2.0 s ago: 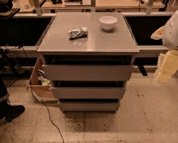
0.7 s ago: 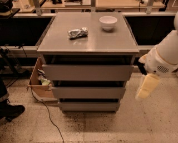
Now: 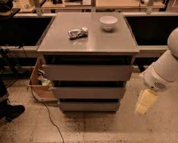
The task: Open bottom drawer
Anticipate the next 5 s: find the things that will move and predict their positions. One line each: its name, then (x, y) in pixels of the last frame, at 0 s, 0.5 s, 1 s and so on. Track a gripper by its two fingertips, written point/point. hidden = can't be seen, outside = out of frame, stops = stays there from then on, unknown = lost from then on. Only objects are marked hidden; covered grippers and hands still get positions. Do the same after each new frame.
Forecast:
robot gripper with yellow fingers: (139, 75)/(137, 115) (134, 86)/(133, 126) (133, 88)/(131, 128) (128, 98)/(125, 137) (123, 111)/(119, 142) (120, 117)/(116, 142) (116, 124)/(112, 142) (112, 127)/(109, 142) (107, 129)/(103, 142) (102, 131)/(98, 142) (100, 130)/(96, 142)

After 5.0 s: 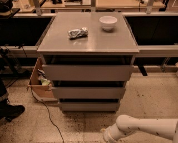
robot gripper with yellow fingers: (100, 130)/(96, 142) (96, 127)/(93, 142) (92, 121)/(89, 141) (88, 115)/(85, 138) (88, 113)/(83, 137) (89, 110)/(84, 133) (90, 106)/(83, 129) (88, 102)/(81, 123) (86, 99)/(78, 118) (85, 99)/(77, 117) (85, 100)/(78, 116)

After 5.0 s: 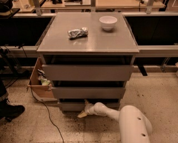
grey drawer: (89, 105) (89, 106) (88, 108) (89, 109) (89, 109) stops
robot gripper with yellow fingers: (85, 100)/(78, 116) (84, 101)/(79, 113) (82, 106)/(80, 111) (82, 108)/(80, 113) (82, 109)/(80, 114) (82, 110)/(80, 115) (82, 111)/(80, 115) (84, 111)/(83, 118) (86, 113)/(83, 128) (87, 115)/(83, 139) (87, 114)/(83, 140)

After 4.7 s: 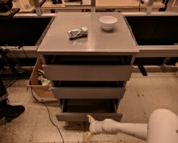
grey drawer: (89, 111) (89, 111) (89, 111) (89, 111) (89, 111) (89, 112) (89, 114) stops
robot gripper with yellow fingers: (88, 115)/(83, 142) (87, 113)/(82, 139) (86, 111)/(81, 136) (86, 109)/(80, 133) (86, 110)/(81, 129) (85, 113)/(82, 125) (84, 118)/(83, 124) (85, 119)/(83, 125) (89, 117)/(87, 124) (92, 114)/(90, 123) (91, 113)/(89, 124)

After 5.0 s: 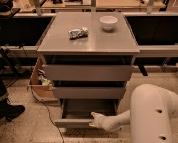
grey drawer: (89, 114) (89, 114) (89, 114) (89, 114) (89, 114) (89, 114) (89, 114) (89, 115) (89, 116) (89, 117) (89, 118)
robot gripper with yellow fingers: (91, 113)/(89, 124) (87, 113)/(86, 119) (83, 112)/(82, 114) (83, 113)/(83, 115) (83, 114)/(83, 116) (84, 114)/(84, 116) (84, 114)/(84, 116) (85, 117)/(85, 119) (88, 120)/(88, 122) (89, 122)/(88, 124) (90, 123)/(90, 125)

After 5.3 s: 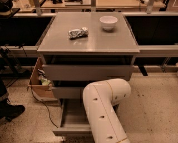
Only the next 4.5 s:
robot gripper with yellow fingers: (91, 124)/(90, 126) (91, 125)/(91, 127) (91, 126)/(91, 128) (90, 126)/(89, 128) (86, 123)/(86, 126) (84, 121)/(84, 123) (83, 119)/(83, 121) (83, 118)/(83, 121) (83, 116)/(83, 123) (83, 114)/(83, 125)

